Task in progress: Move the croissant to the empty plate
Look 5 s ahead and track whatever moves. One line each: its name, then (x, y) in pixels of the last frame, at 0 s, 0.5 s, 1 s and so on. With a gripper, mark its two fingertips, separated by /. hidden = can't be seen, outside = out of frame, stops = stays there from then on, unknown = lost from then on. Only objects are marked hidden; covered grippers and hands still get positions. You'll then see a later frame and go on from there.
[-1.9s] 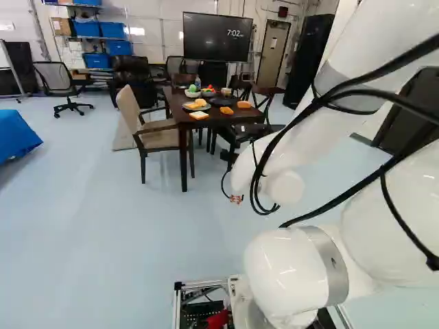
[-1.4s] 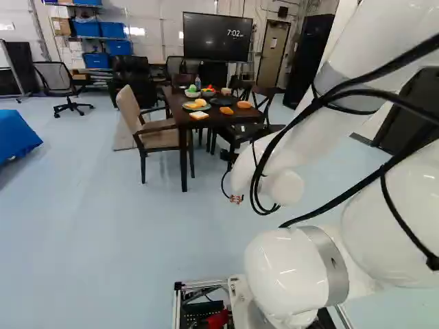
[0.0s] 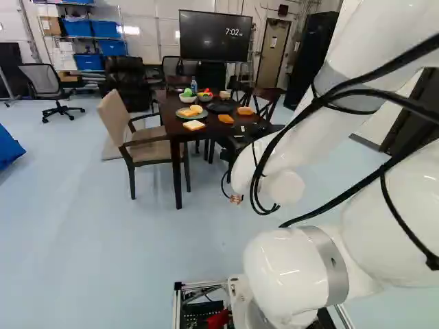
golden-brown croissant: (226, 119) (235, 126) (244, 133) (249, 137) hidden hidden hidden hidden hidden hidden (263, 155)
robot's right gripper: (227, 151)/(256, 151) (227, 151)/(256, 151) (227, 151)/(256, 151) (227, 151)/(256, 151) (227, 151)/(256, 151) (227, 151)/(256, 151) (227, 151)/(256, 151) (233, 152)/(262, 152) (243, 148)/(272, 150) (250, 143)/(279, 146) (252, 141)/(280, 142)

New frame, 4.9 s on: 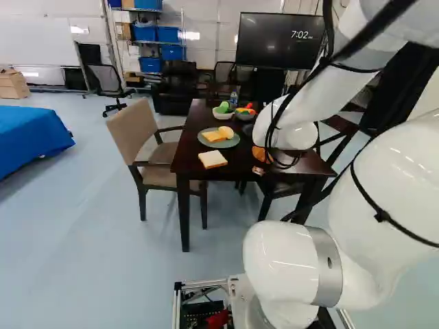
robot's right gripper: (252, 141)/(281, 143) (250, 142)/(278, 141) (252, 146)/(279, 143) (257, 152)/(281, 143) (258, 153)/(284, 145) (260, 154)/(286, 148) (256, 154)/(281, 150) (254, 157)/(278, 153) (253, 156)/(277, 151) (256, 157)/(274, 153) (258, 157)/(271, 155)

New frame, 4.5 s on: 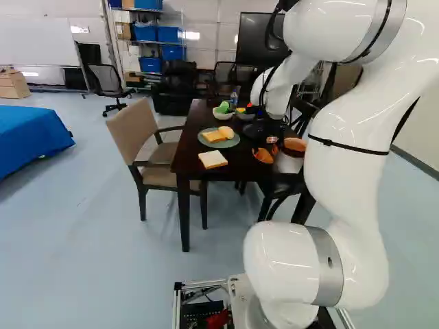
golden-brown croissant: (263, 155) (264, 155) (266, 155) (266, 150) (267, 142) (268, 135) (268, 130) (266, 127) (263, 131) (260, 133) (260, 133)
robot's right gripper: (256, 157)/(274, 153) (258, 157)/(271, 155) (258, 157)/(271, 155) (259, 151)/(272, 149) (258, 140)/(272, 138) (262, 134)/(275, 132) (261, 129)/(274, 129) (260, 127)/(272, 127) (257, 130)/(268, 130) (255, 133)/(266, 133) (252, 131)/(270, 132)

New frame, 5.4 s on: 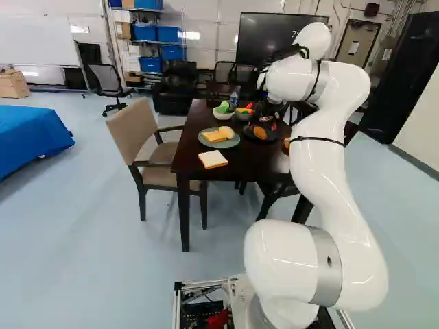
robot's right gripper: (252, 129)/(272, 130) (253, 127)/(275, 128) (255, 125)/(278, 126) (256, 120)/(281, 122) (257, 121)/(283, 122) (256, 122)/(282, 123) (254, 124)/(279, 125) (250, 127)/(276, 128) (244, 132)/(271, 132) (238, 138)/(265, 138) (233, 143)/(261, 143)

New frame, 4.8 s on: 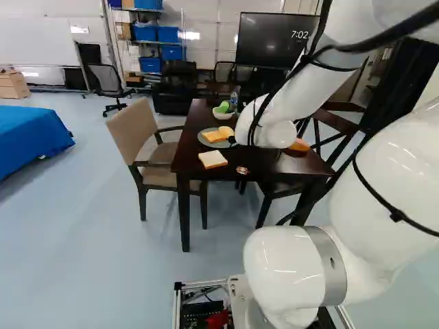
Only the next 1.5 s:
robot's right gripper: (235, 141)/(262, 141) (231, 146)/(259, 145) (228, 149)/(257, 149) (227, 151)/(256, 150)

